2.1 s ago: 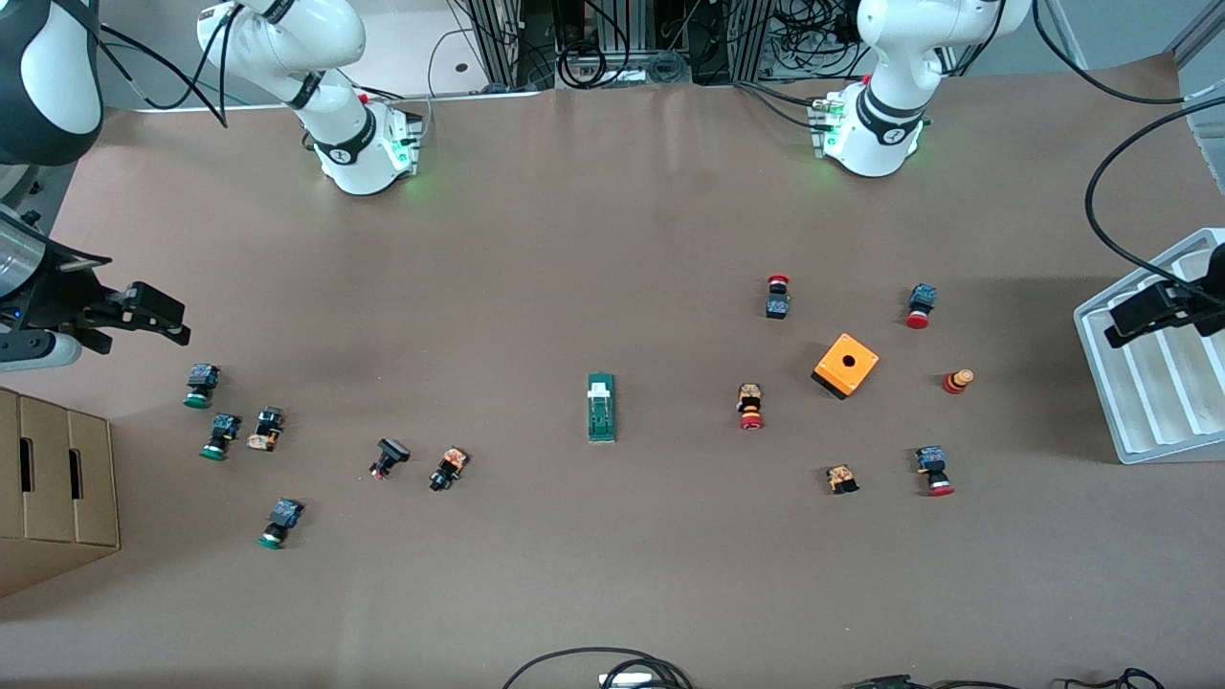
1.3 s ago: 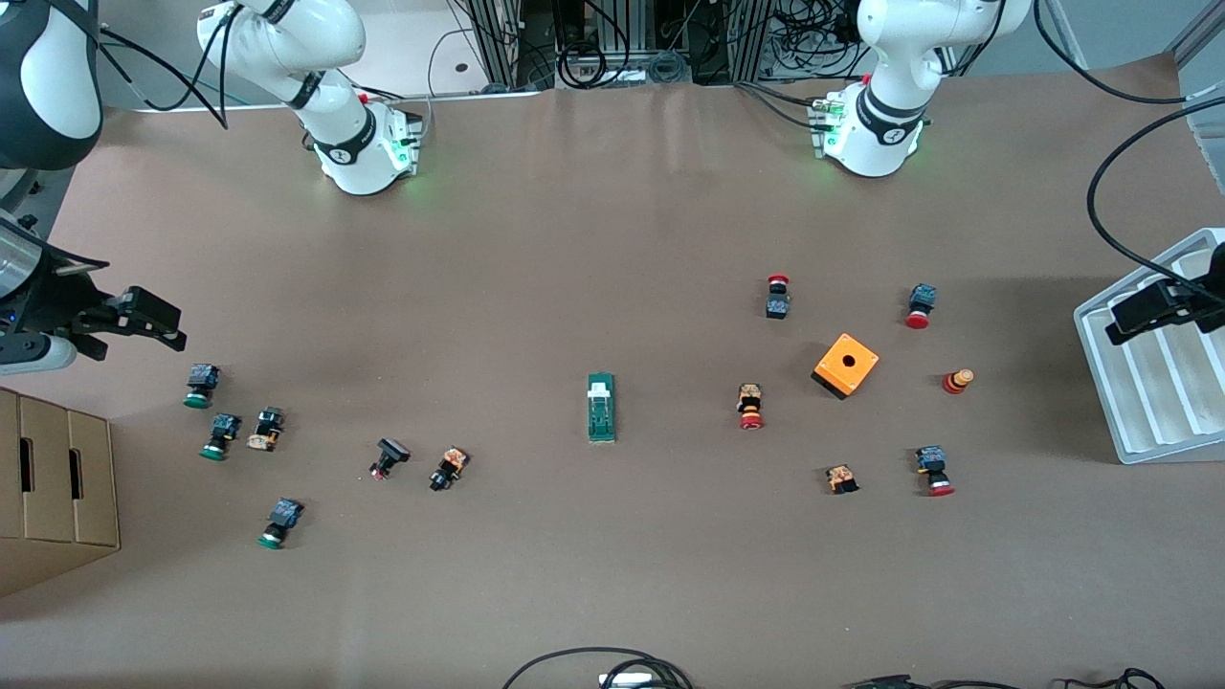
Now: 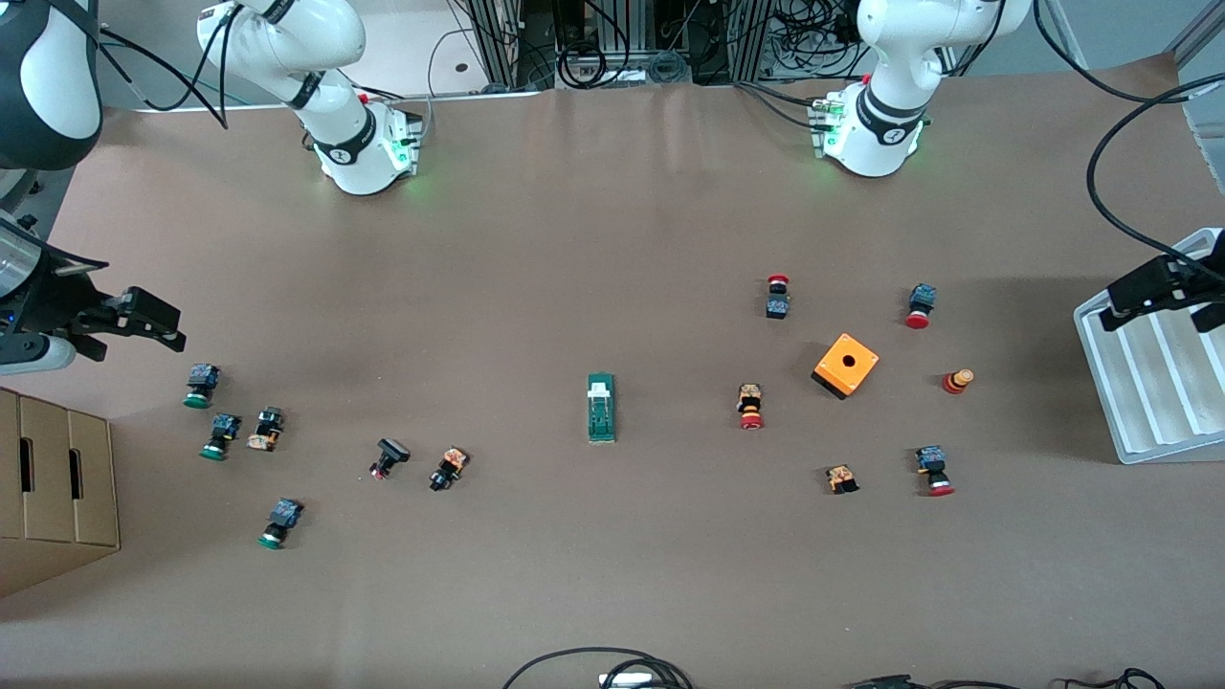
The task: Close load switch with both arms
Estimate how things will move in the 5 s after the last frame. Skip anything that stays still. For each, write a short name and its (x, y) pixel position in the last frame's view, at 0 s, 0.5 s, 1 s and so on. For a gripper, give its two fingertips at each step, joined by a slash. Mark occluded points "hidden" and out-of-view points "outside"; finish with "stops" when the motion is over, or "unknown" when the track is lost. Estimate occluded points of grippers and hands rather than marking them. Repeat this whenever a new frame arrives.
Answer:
robot's left gripper: (1134, 322)/outside (1133, 339)/(1207, 338) (1100, 326)/(1187, 330) (1026, 326)/(1119, 331) (862, 307)/(956, 308) (710, 288)/(792, 274) (658, 285)/(731, 268) (605, 293)/(671, 279) (586, 329)/(646, 320) (585, 350)/(641, 344) (589, 367)/(641, 362)

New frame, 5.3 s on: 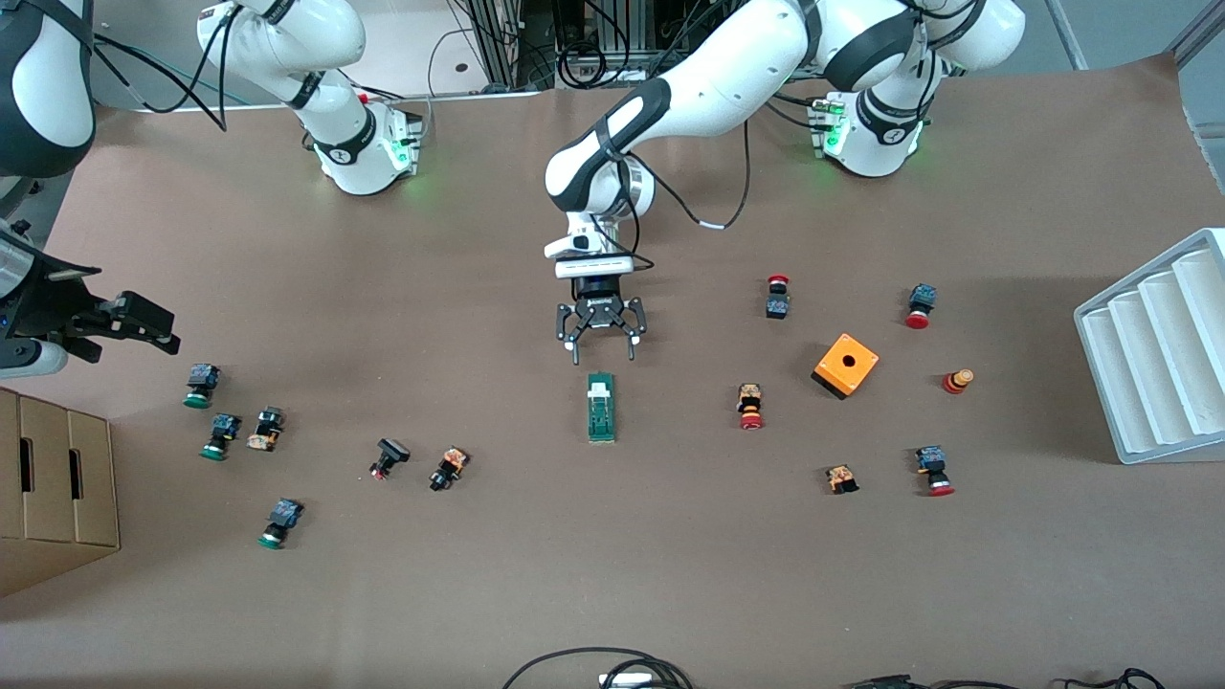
robot's left gripper: (585, 372)/(637, 367) (571, 376)/(622, 370) (580, 381)/(629, 374) (585, 384)/(634, 377) (582, 389)/(631, 381) (583, 390)/(632, 383) (581, 393)/(627, 387) (587, 395)/(622, 391) stops
robot's right gripper: (105, 357)/(176, 349) (105, 357)/(176, 350) (112, 360)/(182, 353) (167, 369)/(235, 357) (229, 373)/(294, 359) (332, 380)/(392, 380) (459, 381)/(509, 401) (537, 370)/(575, 404) (587, 364)/(610, 403) (605, 377)/(619, 404) (602, 383)/(615, 409)

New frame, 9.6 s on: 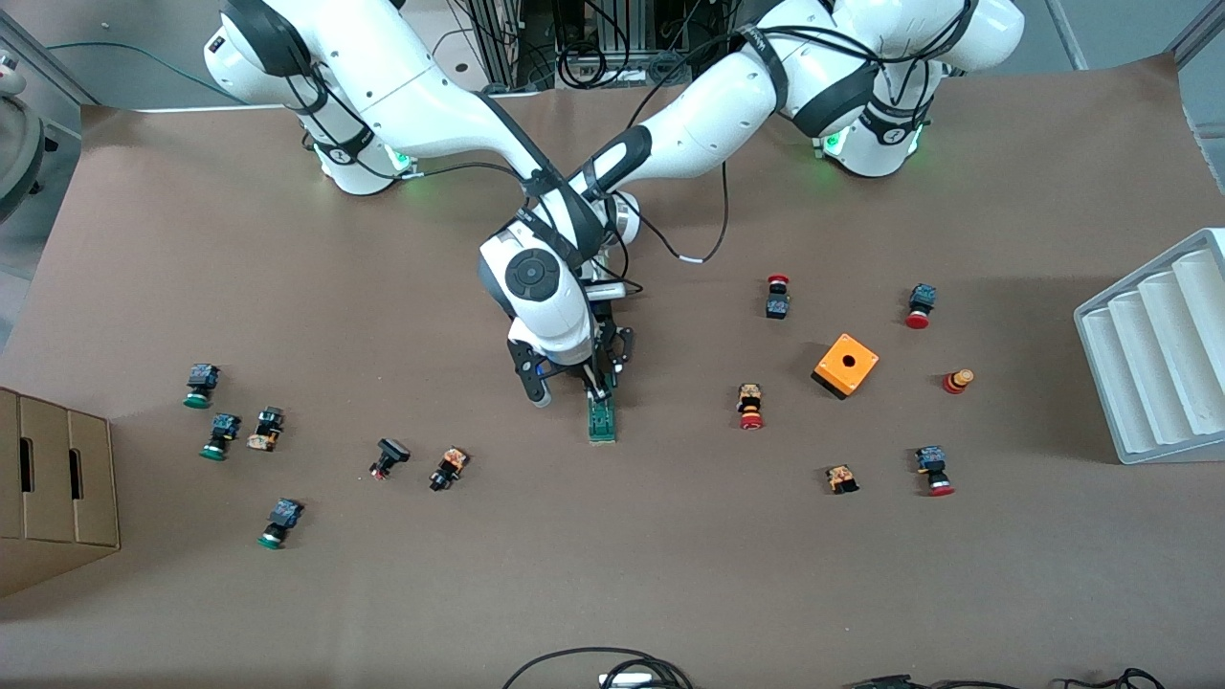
white load switch lever: (599, 392) (599, 396) (599, 398) (599, 398) (599, 400) (599, 402) (599, 404) (599, 412) (599, 421) (601, 433) (601, 436)
robot's right gripper: (600, 383)/(606, 394) (600, 384)/(605, 396) (600, 386)/(605, 399) (600, 386)/(606, 399) (602, 387)/(607, 399) (603, 389)/(607, 397) (603, 394)/(606, 400) (604, 405)/(607, 411) (605, 414)/(608, 420) (605, 431)/(608, 438) (605, 435)/(608, 442)

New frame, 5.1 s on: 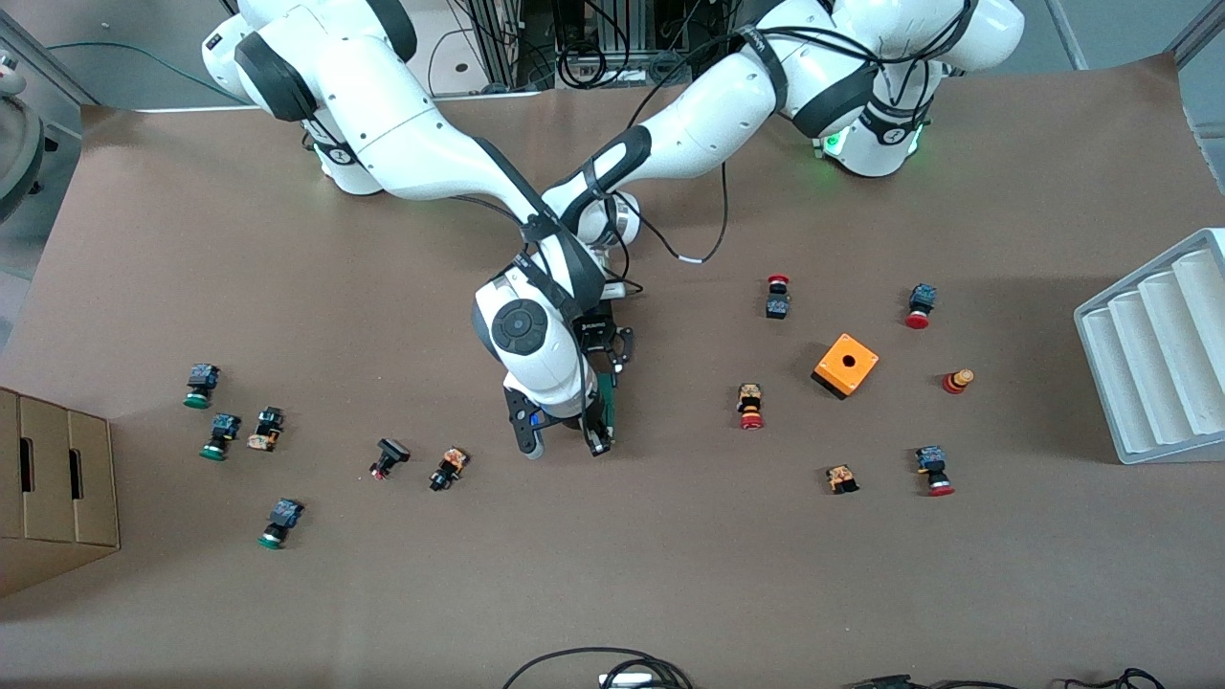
robot's left gripper: (595, 397)/(621, 394) (595, 397)/(621, 394) (595, 397)/(621, 394) (595, 397)/(621, 394) (594, 397)/(621, 393) (586, 396)/(635, 389) (579, 394)/(627, 387) (568, 387)/(618, 377) (561, 376)/(613, 363) (557, 352)/(612, 337) (546, 334)/(604, 320)
robot's right gripper: (605, 435)/(608, 442) (605, 435)/(608, 442) (604, 436)/(607, 443) (603, 436)/(606, 444) (570, 435)/(584, 471) (481, 407)/(514, 453) (366, 371)/(416, 401) (222, 354)/(282, 363) (119, 343)/(185, 337) (107, 332)/(174, 322) (108, 334)/(176, 322)

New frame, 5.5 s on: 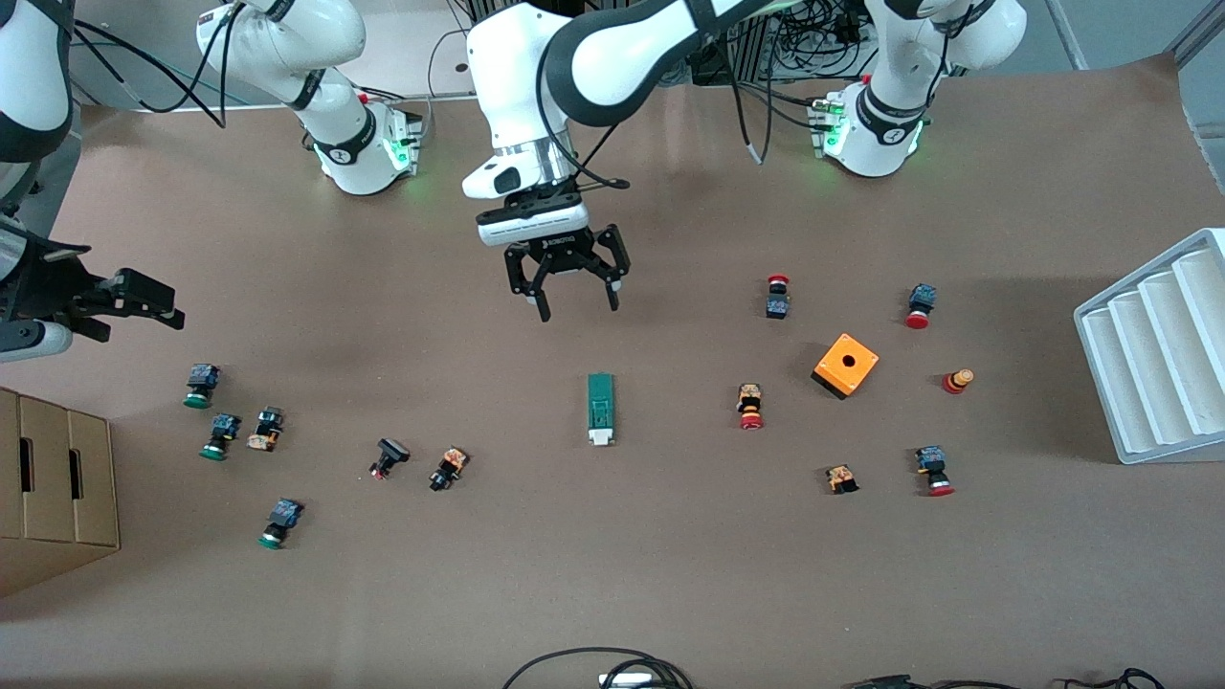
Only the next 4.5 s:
robot's left gripper: (552, 327)/(616, 315) (595, 341)/(670, 334) (680, 366)/(766, 359) (826, 410)/(914, 399) (917, 428)/(1005, 416) (1047, 416)/(1135, 402) (1095, 393)/(1177, 371) (1130, 348)/(1206, 322) (1137, 333)/(1217, 305) (1112, 321)/(1192, 296)

